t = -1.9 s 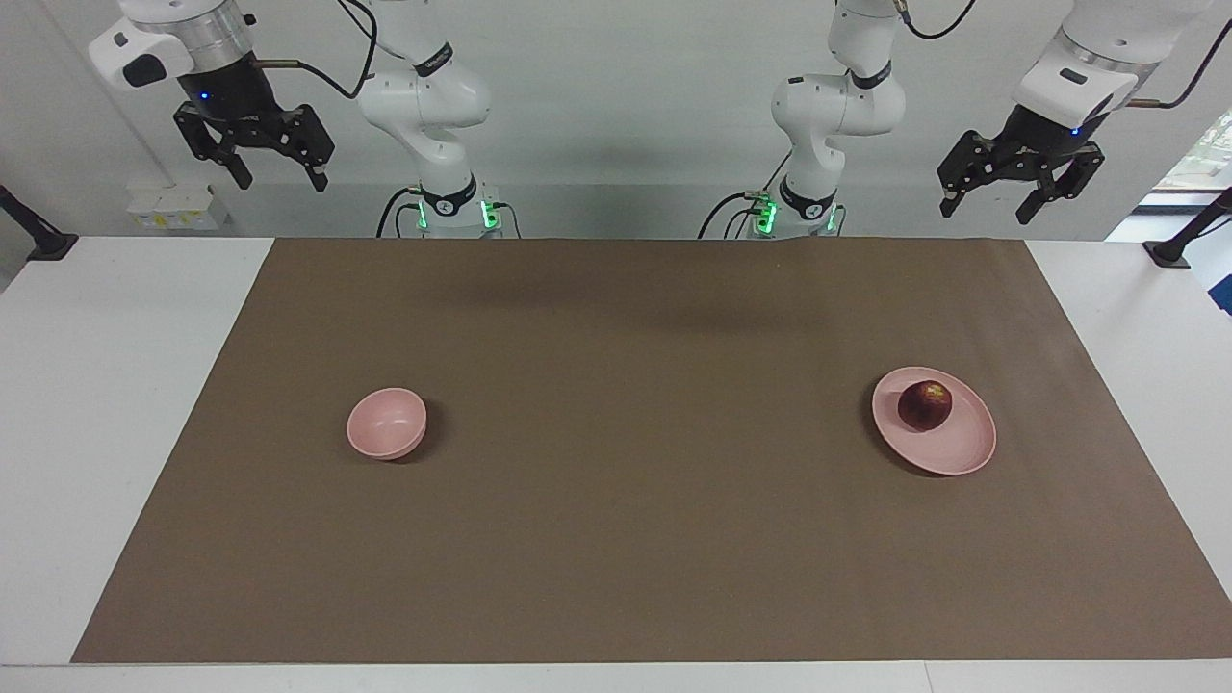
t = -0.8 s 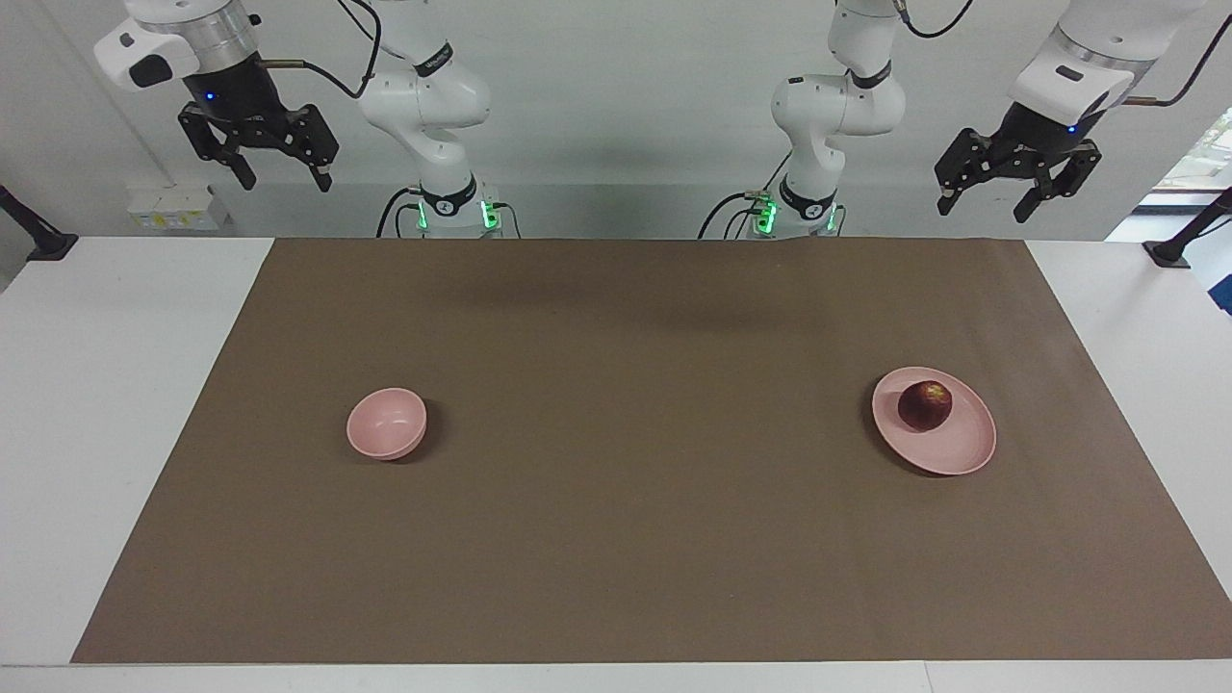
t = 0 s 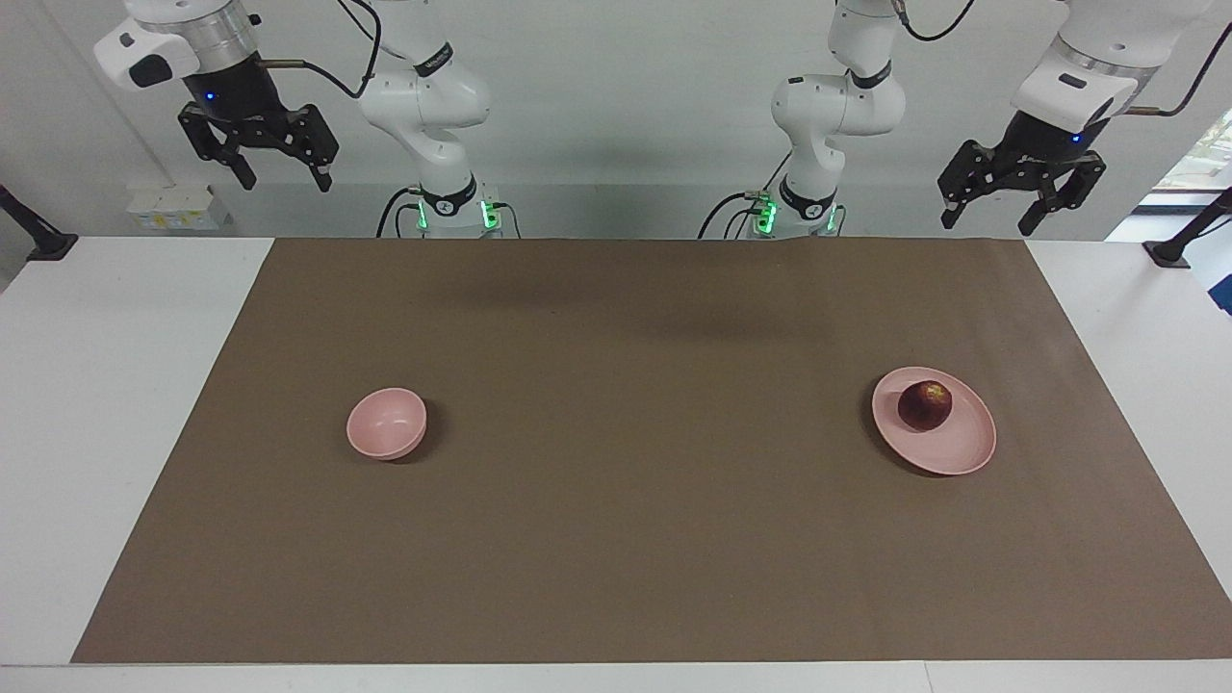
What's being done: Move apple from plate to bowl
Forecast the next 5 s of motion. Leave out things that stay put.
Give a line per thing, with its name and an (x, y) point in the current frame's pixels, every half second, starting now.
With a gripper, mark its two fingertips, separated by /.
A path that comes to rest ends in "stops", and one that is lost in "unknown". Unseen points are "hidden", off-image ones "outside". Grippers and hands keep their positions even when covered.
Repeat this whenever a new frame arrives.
dark red apple: (924, 404) (924, 404) (924, 404) (924, 404) (924, 404) (924, 404) (924, 406) (925, 406) (912, 389) (833, 362) (749, 330)
robot's left gripper: (950, 225)/(1023, 230) (948, 266)/(1017, 272) (941, 312)/(1004, 315) (929, 343)/(989, 345) (915, 371)/(972, 372) (906, 395)/(959, 396) (904, 405)/(954, 405) (913, 412)/(952, 411) (905, 390)/(946, 392) (813, 355)/(846, 366) (741, 319)/(767, 337)
robot's right gripper: (252, 182)/(323, 185) (252, 182)/(323, 185) (252, 182)/(323, 185) (252, 182)/(323, 185) (252, 182)/(323, 185) (253, 183)/(325, 185) (253, 183)/(325, 185) (257, 182)/(329, 184) (299, 199)/(370, 196) (374, 246)/(437, 232) (468, 283)/(508, 282)

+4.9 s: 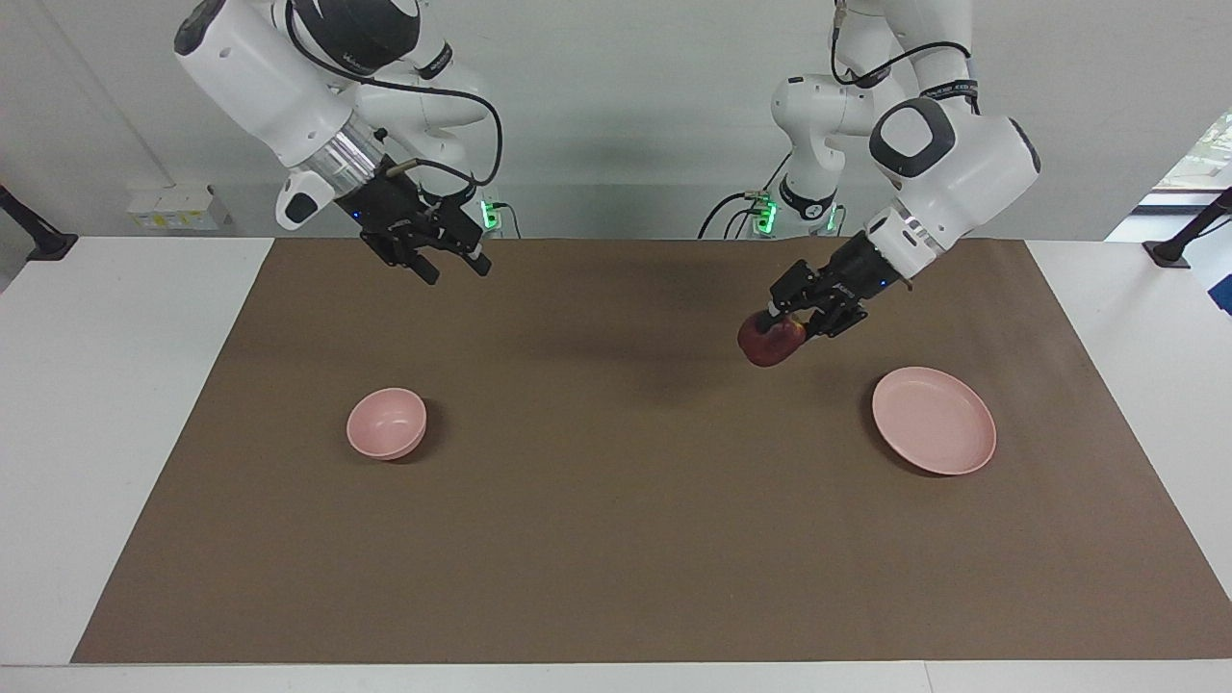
dark red apple: (770, 339) (692, 306) (666, 300) (643, 295) (645, 295) (645, 295) (645, 295) (640, 293) (599, 288) (496, 267) (402, 303)
robot's left gripper: (760, 327)/(787, 344) (681, 291)/(704, 313) (635, 277)/(660, 304) (635, 279)/(660, 305) (634, 279)/(660, 305) (634, 279)/(660, 304) (632, 278)/(658, 304) (632, 278)/(659, 304) (659, 285)/(697, 319) (706, 318)/(758, 339) (772, 335)/(833, 346)
robot's right gripper: (440, 278)/(488, 271) (541, 291)/(566, 310) (584, 301)/(593, 338) (596, 272)/(611, 311) (618, 264)/(636, 302) (628, 268)/(646, 305) (636, 278)/(652, 311) (636, 280)/(651, 310) (611, 279)/(627, 308) (487, 253)/(510, 272) (374, 293)/(412, 301)

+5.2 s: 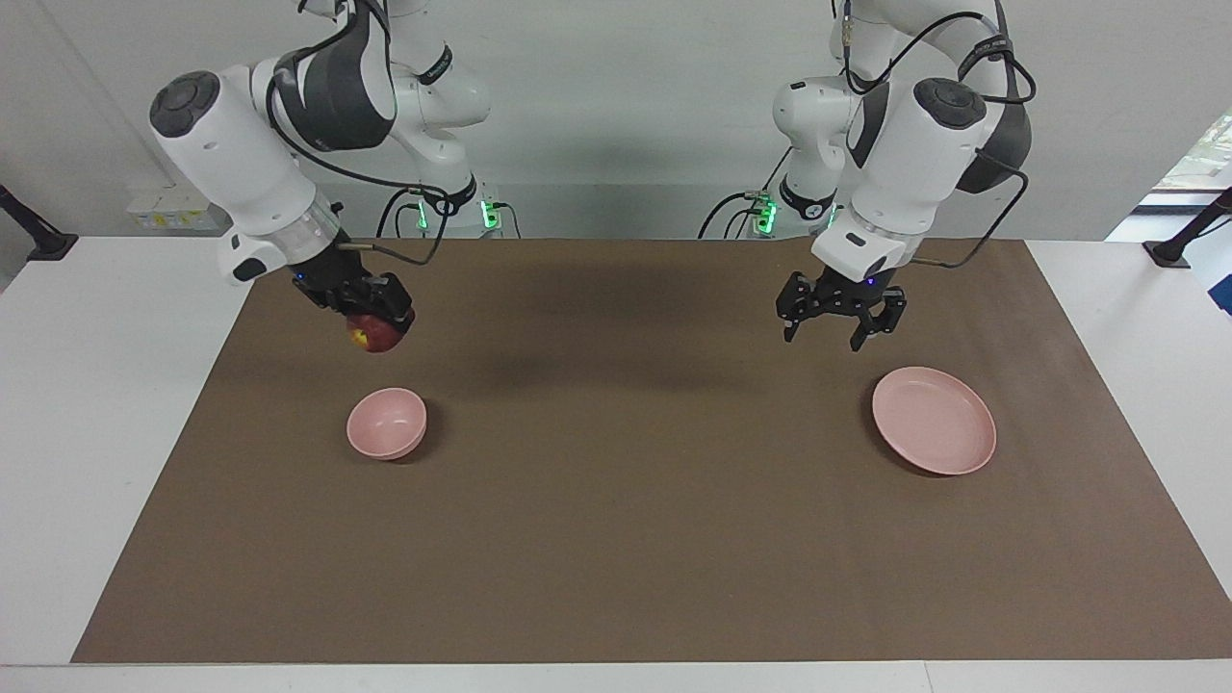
dark red apple: (375, 325) (381, 392) (383, 403) (379, 413) (379, 419) stops
robot's left gripper: (791, 339)/(853, 347) (837, 343)/(897, 345) (895, 338)/(960, 337) (960, 257)/(1030, 256) (959, 216)/(1029, 216) (970, 202)/(1040, 201) stops
robot's right gripper: (362, 323)/(404, 328) (365, 386)/(407, 390) (364, 395)/(406, 397) (361, 405)/(402, 408) (366, 409)/(406, 411) (366, 415)/(405, 418) (374, 419)/(412, 424) (364, 419)/(414, 425) (336, 395)/(393, 399) (321, 313)/(387, 317) (284, 220)/(357, 222)

